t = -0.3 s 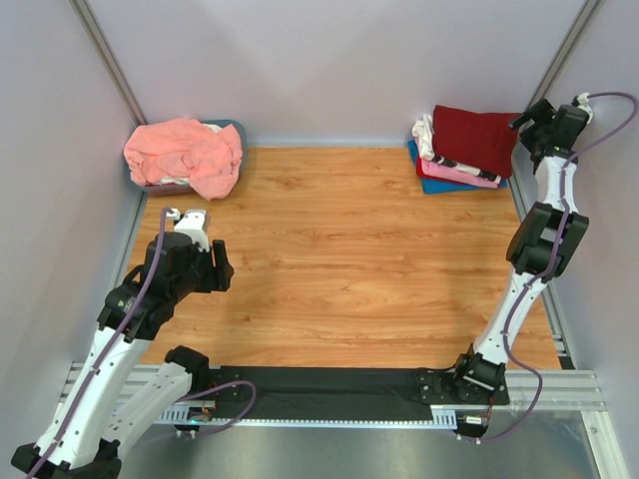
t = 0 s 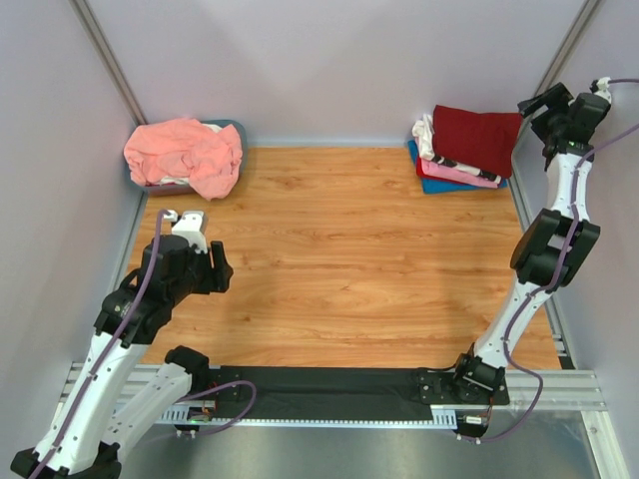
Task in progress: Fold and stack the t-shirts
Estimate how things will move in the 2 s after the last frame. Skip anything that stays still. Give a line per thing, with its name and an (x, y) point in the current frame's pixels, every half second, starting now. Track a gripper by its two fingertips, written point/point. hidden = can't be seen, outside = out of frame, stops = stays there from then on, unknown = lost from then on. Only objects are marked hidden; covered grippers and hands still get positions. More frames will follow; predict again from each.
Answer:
robot's right gripper: (523, 105)/(539, 125) (440, 113)/(441, 116) (420, 126)/(422, 131) (425, 62)/(434, 76) (359, 152)/(381, 154)

